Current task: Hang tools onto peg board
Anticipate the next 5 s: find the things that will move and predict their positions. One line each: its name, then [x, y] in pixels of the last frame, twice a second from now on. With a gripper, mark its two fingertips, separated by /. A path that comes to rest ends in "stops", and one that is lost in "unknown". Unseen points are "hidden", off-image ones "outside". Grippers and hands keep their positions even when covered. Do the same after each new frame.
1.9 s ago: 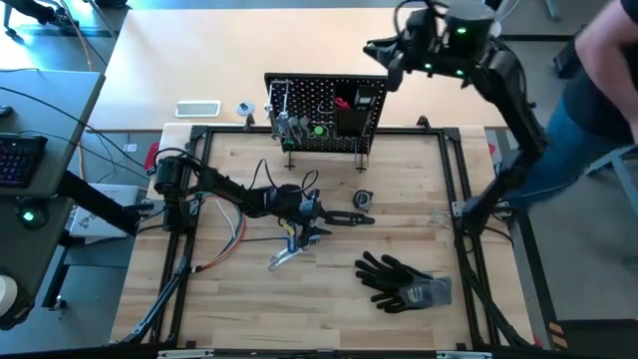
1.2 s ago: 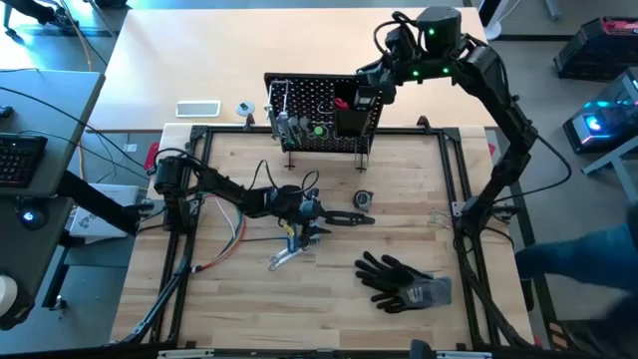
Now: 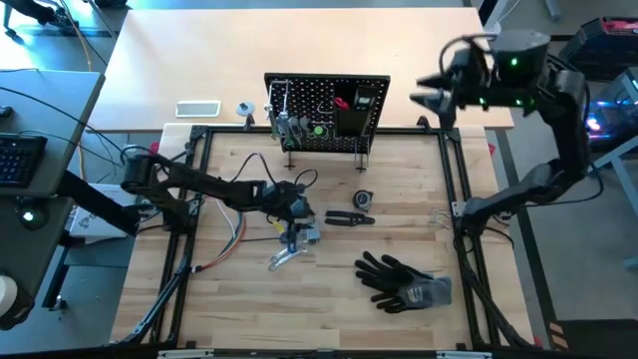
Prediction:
blue T-handle hex key: [277, 237] [277, 237] [277, 237] [277, 237] [277, 237] [277, 237] [277, 237] [280, 235] [285, 232] [290, 234] [291, 240]
robot's left gripper: [315, 215]/[313, 227] [296, 227]/[293, 239] [293, 232]/[290, 244] [287, 236]/[285, 248] [285, 230]/[284, 243] [281, 229]/[282, 240] [281, 230]/[281, 236] [284, 231]/[284, 232] [289, 232]/[289, 233] [294, 239]/[294, 239] [298, 245]/[297, 245]
robot's right gripper: [409, 95]/[415, 82] [418, 140]/[423, 126] [403, 180]/[407, 167] [367, 228]/[367, 214] [361, 232]/[362, 219] [355, 240]/[356, 228] [352, 240]/[352, 228] [351, 237]/[353, 225] [350, 237]/[352, 224] [349, 238]/[349, 224] [338, 244]/[337, 228]

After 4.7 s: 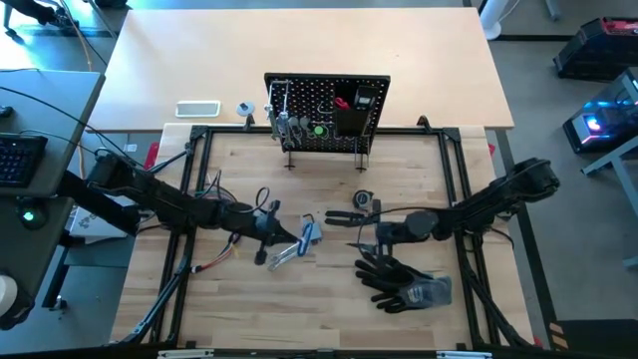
blue T-handle hex key: [291, 235] [291, 242] [290, 245] [290, 247] [291, 249] [297, 245] [315, 233] [345, 204] [374, 173] [390, 149] [387, 144]
robot's left gripper: [296, 241]/[296, 241] [297, 248]/[297, 248] [297, 251]/[296, 251] [295, 254]/[295, 254] [296, 252]/[296, 252] [299, 246]/[298, 249] [303, 234]/[300, 244] [303, 225]/[301, 236] stops
robot's right gripper: [346, 243]/[345, 227] [334, 246]/[332, 231] [313, 256]/[310, 241] [306, 254]/[302, 243] [305, 250]/[304, 249] [308, 246]/[308, 244] [327, 234]/[327, 233] [358, 210]/[358, 208] [389, 180]/[389, 179] [409, 155]/[409, 154] [396, 153]/[396, 152]

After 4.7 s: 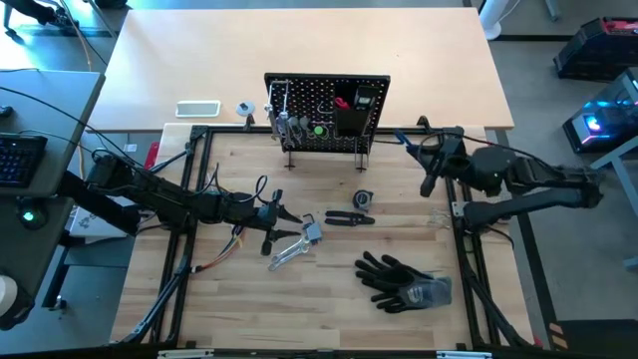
blue T-handle hex key: [396, 140] [382, 147] [367, 153] [363, 141] [372, 98] [382, 56] [381, 57] [368, 76] [365, 85] [369, 91] [372, 95]
robot's right gripper: [408, 149]/[408, 148] [393, 156]/[393, 155] [381, 159]/[381, 157] [365, 162]/[365, 161] [377, 148]/[377, 147] [407, 65]/[408, 64] [394, 65]/[395, 64] [389, 82]/[389, 81] [372, 89]/[373, 88] [381, 85]/[385, 73] [411, 101]/[415, 86]

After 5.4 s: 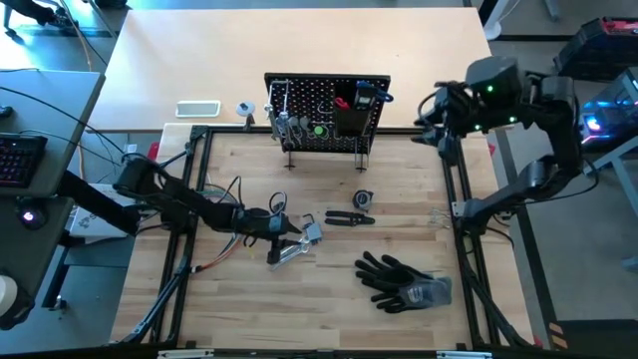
silver wrench: [289, 250] [289, 250] [289, 250] [289, 250] [290, 250] [294, 248] [296, 247] [298, 246] [299, 244] [301, 241] [303, 240]
robot's left gripper: [302, 234]/[301, 244] [305, 231]/[304, 243] [305, 230]/[303, 245] [306, 225]/[303, 239] [309, 226]/[306, 240] [314, 227]/[310, 240] [314, 225]/[310, 238] [313, 222]/[311, 234] [314, 228]/[314, 229] [315, 226]/[313, 232] [319, 225]/[315, 234]
robot's right gripper: [411, 138]/[414, 124] [398, 172]/[400, 158] [370, 214]/[370, 201] [338, 235]/[338, 223] [324, 240]/[325, 229] [325, 236]/[326, 225] [320, 245]/[320, 238] [313, 249]/[313, 245] [320, 250]/[320, 246] [334, 234]/[334, 229] [324, 230]/[325, 226]

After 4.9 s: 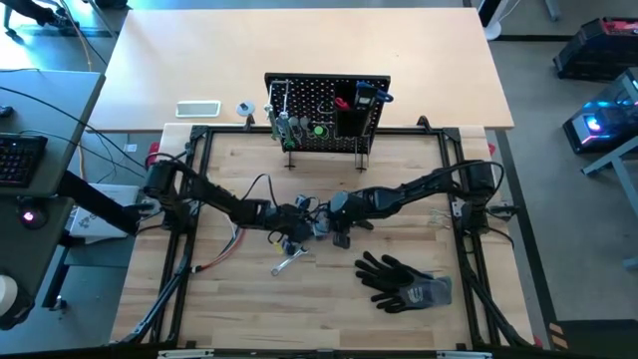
hex key set in grey holder: [320, 227] [320, 223] [318, 215] [310, 184] [310, 152] [319, 119] [327, 85] [333, 71] [336, 72] [336, 75] [335, 77]
robot's left gripper: [317, 223]/[314, 232] [325, 226]/[323, 233] [322, 224]/[321, 227] [323, 199]/[323, 203] [318, 142]/[320, 147] [337, 104]/[339, 109] [341, 72]/[343, 77] [343, 64]/[345, 69] [348, 68]/[350, 73] [347, 74]/[348, 79] [345, 75]/[346, 80]
robot's right gripper: [326, 230]/[326, 225] [323, 231]/[324, 226] [329, 230]/[330, 225] [338, 224]/[339, 219] [341, 232]/[342, 226] [343, 237]/[344, 232] stops

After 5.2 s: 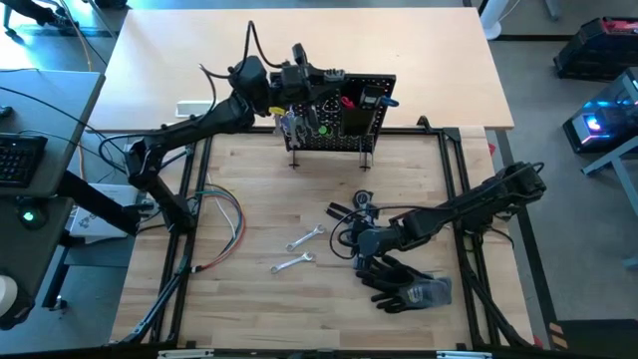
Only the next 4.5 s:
hex key set in grey holder: [334, 77] [329, 77] [328, 77] [331, 74] [344, 76] [355, 81] [357, 89] [362, 96] stops
robot's left gripper: [344, 75]/[345, 80] [339, 74]/[340, 79] [338, 74]/[339, 79] [338, 68]/[339, 73] [355, 71]/[356, 75] [364, 77]/[366, 83] [362, 74]/[365, 85] [363, 73]/[366, 84] [348, 66]/[352, 79] [315, 102]/[316, 117]

